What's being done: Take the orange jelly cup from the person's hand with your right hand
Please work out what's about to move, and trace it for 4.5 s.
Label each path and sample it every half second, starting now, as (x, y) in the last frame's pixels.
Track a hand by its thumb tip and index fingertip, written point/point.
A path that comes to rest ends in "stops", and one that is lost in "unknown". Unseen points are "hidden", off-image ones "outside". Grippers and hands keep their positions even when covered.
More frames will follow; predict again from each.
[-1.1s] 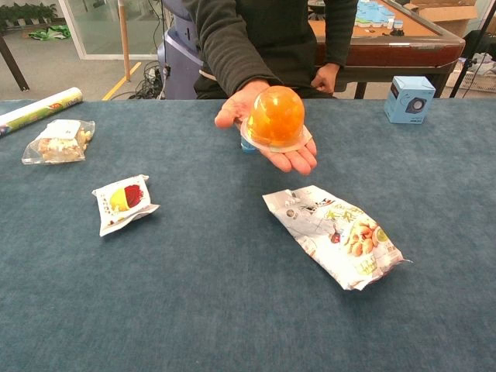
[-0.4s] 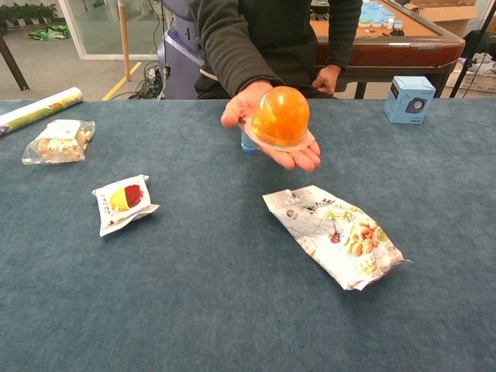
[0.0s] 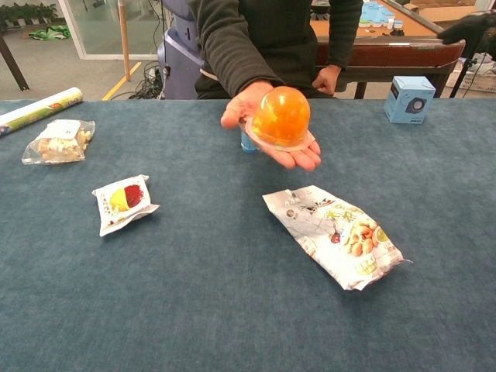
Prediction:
orange jelly cup: (281, 119) (281, 115) (279, 115) (275, 115) (276, 88) (359, 66) (395, 121) (370, 158) (371, 171) (365, 177)
robot hand: (494, 87)/(438, 36) (355, 117)/(296, 57) (301, 130)/(246, 76) (289, 139)/(247, 105) (287, 106)/(251, 71) (371, 84)/(335, 48) (405, 135)/(372, 105) (380, 170)/(350, 143) (408, 160)/(373, 127) (441, 132)/(401, 93)
human hand on the left: (226, 125)/(291, 167) (214, 137)/(290, 164) (213, 139)/(288, 164) (211, 139)/(284, 165) (214, 135)/(289, 151) (216, 134)/(288, 150) (218, 132)/(289, 150) stops

